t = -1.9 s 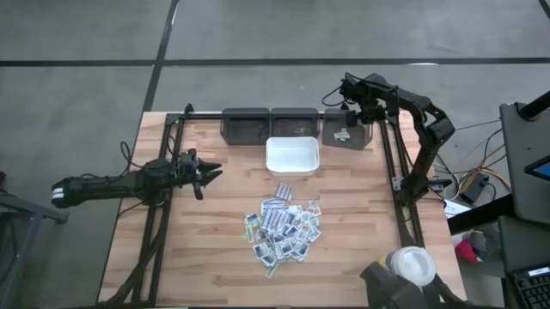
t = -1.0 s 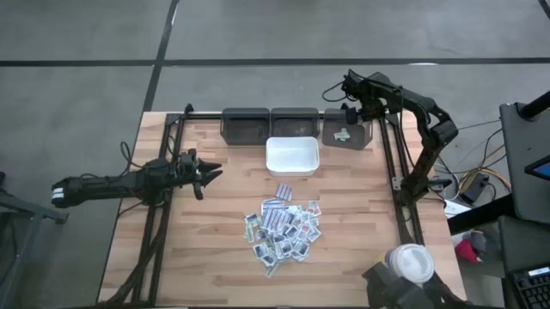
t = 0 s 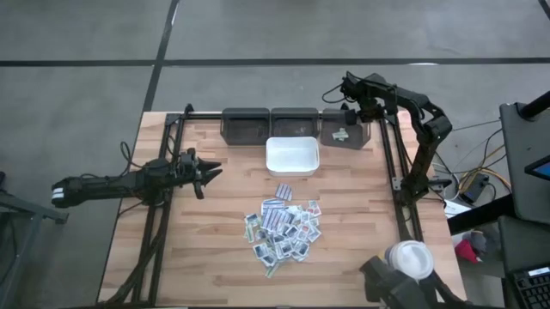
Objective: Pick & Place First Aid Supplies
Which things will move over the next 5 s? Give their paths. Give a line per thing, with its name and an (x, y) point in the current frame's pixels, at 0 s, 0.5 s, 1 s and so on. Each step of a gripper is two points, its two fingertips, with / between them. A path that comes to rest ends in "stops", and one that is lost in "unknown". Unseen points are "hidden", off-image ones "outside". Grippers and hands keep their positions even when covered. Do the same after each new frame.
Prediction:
robot's right gripper: (371, 122)/(373, 122) (367, 119)/(370, 118) (370, 112)/(373, 111) (354, 130)/(357, 129) (330, 170)/(331, 168) (317, 190)/(318, 187) (302, 206)/(303, 203) stops

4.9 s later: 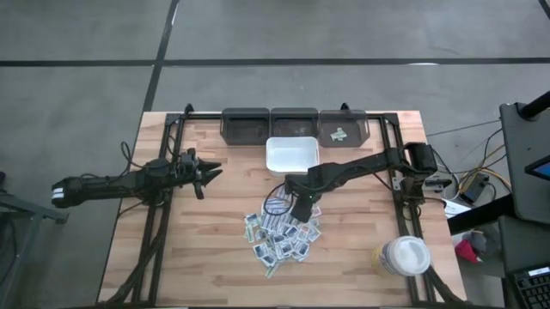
robot's right gripper: (300, 205)/(302, 200) (301, 207)/(303, 203) (300, 207)/(302, 203) (300, 205)/(302, 201) (304, 200)/(304, 200) (303, 193)/(303, 193) (310, 146)/(310, 146) (331, 120)/(331, 120) (346, 122)/(347, 122) (346, 113)/(346, 113) (342, 110)/(342, 110)

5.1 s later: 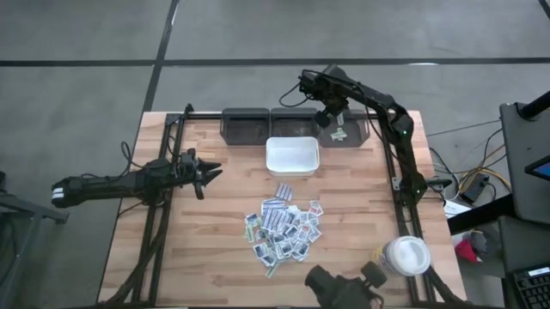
green and white ointment packet: (340, 119) (336, 125) (333, 129) (334, 130) (337, 131) hidden (337, 131) stops
robot's left gripper: (221, 166)/(223, 171) (221, 166)/(223, 171) (221, 166)/(223, 171) (221, 166)/(223, 171) (221, 166)/(223, 171) (221, 165)/(222, 169) (217, 155)/(217, 159) (224, 165)/(225, 170) (235, 205)/(238, 210) (247, 225)/(249, 231) (250, 225)/(252, 231)
robot's right gripper: (341, 112)/(341, 112) (346, 123)/(346, 123) (342, 124)/(343, 124) (340, 125)/(341, 124) (325, 130)/(328, 128) (320, 153)/(321, 151) (337, 160)/(338, 159) (348, 164)/(348, 163) (352, 163)/(352, 162) stops

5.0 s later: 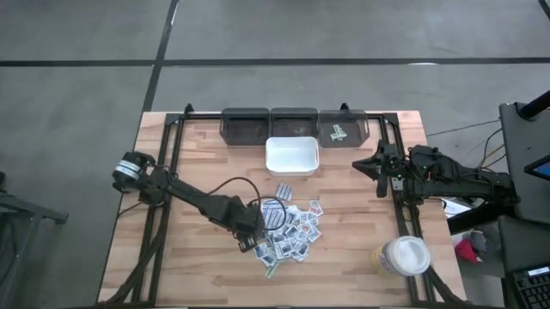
robot's left gripper: (250, 225)/(252, 231) (250, 224)/(252, 230) (250, 225)/(252, 231) (250, 225)/(252, 231) (251, 228)/(252, 229) (252, 227)/(252, 228) (270, 221)/(270, 221) (301, 187)/(301, 187) (302, 166)/(302, 166) stops
robot's right gripper: (352, 165)/(352, 164) (352, 166)/(352, 165) (352, 167)/(352, 166) (352, 167)/(352, 166) (352, 167)/(352, 166) (352, 167)/(352, 166) (350, 170)/(350, 169) (336, 175)/(336, 174) (329, 172)/(329, 167) (314, 173)/(314, 163) (305, 170)/(305, 160)

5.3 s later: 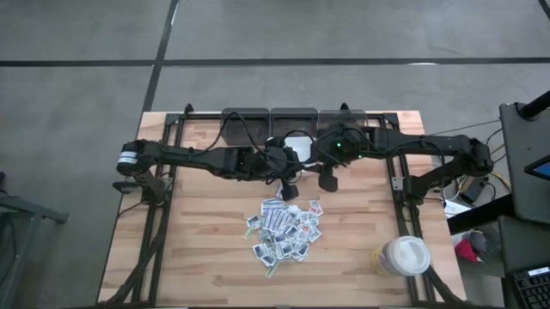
green and white ointment packet: (307, 167) hidden hidden hidden (339, 136) (339, 136) (338, 137) hidden hidden (338, 137) (338, 137)
robot's left gripper: (302, 163)/(302, 163) (302, 161)/(302, 162) (278, 132)/(282, 138) (268, 159)/(272, 165) (265, 167)/(269, 172) (257, 167)/(261, 172) (246, 174)/(249, 178) (248, 193)/(251, 198) (247, 223)/(250, 227) (245, 229)/(249, 234) (246, 231)/(250, 235)
robot's right gripper: (305, 169)/(305, 164) (306, 166)/(306, 166) (320, 143)/(320, 143) (338, 123)/(338, 123) (336, 134)/(336, 134) (337, 132)/(337, 132) (335, 132)/(338, 129) (331, 135)/(336, 131) (332, 130)/(335, 126) (345, 134)/(348, 132) (347, 136)/(349, 134)

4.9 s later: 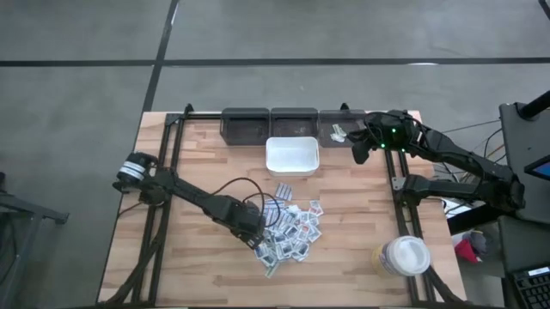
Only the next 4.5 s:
green and white ointment packet: hidden hidden hidden hidden hidden hidden hidden (295, 154) (294, 143) (294, 142)
robot's left gripper: (247, 232)/(251, 236) (242, 230)/(246, 234) (243, 231)/(243, 231) (253, 230)/(253, 230) (275, 207)/(275, 207) (283, 184)/(283, 184) (281, 166)/(281, 166) (286, 151)/(286, 151) (286, 142)/(286, 142) (286, 142)/(286, 142)
robot's right gripper: (347, 136)/(349, 134) (346, 137)/(349, 134) (347, 136)/(348, 134) (346, 137)/(349, 134) (342, 144)/(343, 143) (325, 164)/(325, 162) (310, 164)/(309, 159) (296, 153)/(296, 144) (292, 145)/(293, 137) (293, 142)/(294, 138)

